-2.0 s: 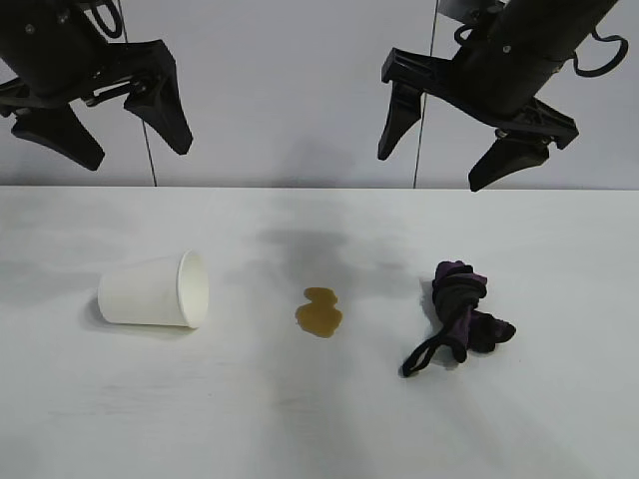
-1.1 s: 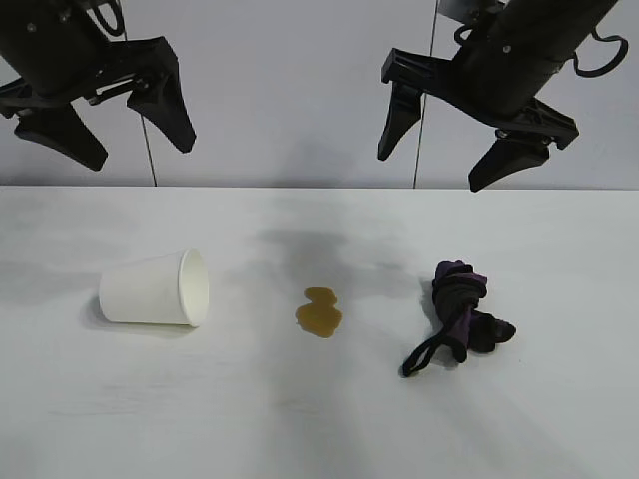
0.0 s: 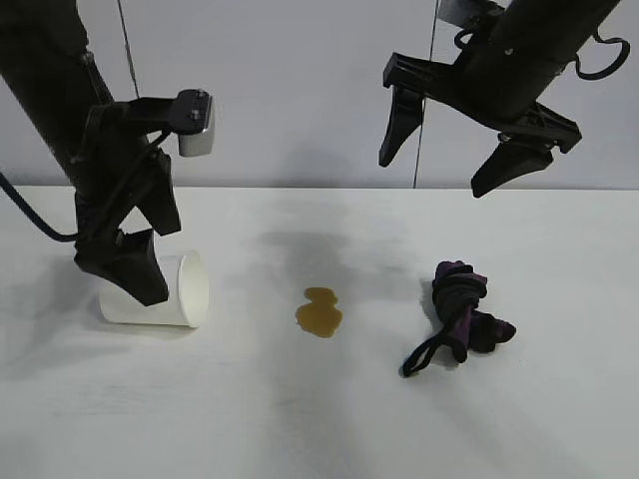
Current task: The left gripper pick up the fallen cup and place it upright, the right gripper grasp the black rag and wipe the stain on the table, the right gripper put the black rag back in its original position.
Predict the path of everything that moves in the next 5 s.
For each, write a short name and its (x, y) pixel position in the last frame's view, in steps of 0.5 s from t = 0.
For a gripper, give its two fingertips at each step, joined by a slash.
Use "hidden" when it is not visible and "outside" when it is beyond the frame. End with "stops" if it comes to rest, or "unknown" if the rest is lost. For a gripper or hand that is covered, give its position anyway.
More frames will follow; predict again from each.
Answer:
white paper cup: (155, 290) (155, 290) (156, 290) (179, 283) (180, 262) (180, 242) (168, 273) (141, 289) stops
robot's left gripper: (183, 265)/(173, 311) (193, 298)/(184, 343) (193, 310)/(186, 344) (236, 284)/(232, 310) (215, 180)/(211, 199) (212, 231)/(215, 259) (193, 272)/(196, 300) (189, 249)/(199, 273) (138, 194)/(179, 185) (98, 180)/(153, 164) (100, 181)/(155, 164)
robot's right gripper: (401, 176)/(459, 195) (401, 177)/(459, 196) (401, 177)/(459, 196) (402, 178)/(459, 197) (402, 179)/(460, 198) (406, 184)/(464, 202) (408, 186)/(466, 204) (408, 188)/(467, 205) (409, 190)/(468, 207) (435, 207)/(496, 215) (436, 279)/(491, 282)

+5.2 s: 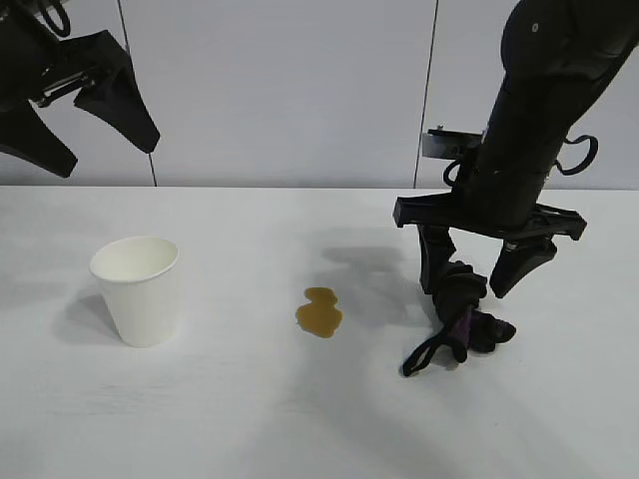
black rag: (462, 316) (449, 309) (395, 284) (337, 286) (326, 329) (299, 349) (332, 331) (358, 315) (342, 330) (382, 317) (382, 317)
robot's left gripper: (100, 181)/(155, 164) (101, 179)/(156, 162) (101, 178)/(156, 162) (100, 180)/(156, 163) (100, 181)/(155, 164) (100, 181)/(155, 164) (100, 181)/(155, 164) (100, 181)/(156, 164) (100, 181)/(156, 164) (101, 194)/(157, 173) (107, 191)/(163, 168)
robot's right gripper: (439, 300)/(483, 302) (449, 320)/(464, 321) (394, 251)/(404, 254) (298, 302)/(308, 301) (349, 309)/(358, 307) (307, 326)/(317, 324) (316, 322)/(326, 320) (368, 302)/(377, 302) (328, 321)/(338, 321) (371, 260)/(426, 267) (381, 161)/(439, 179)

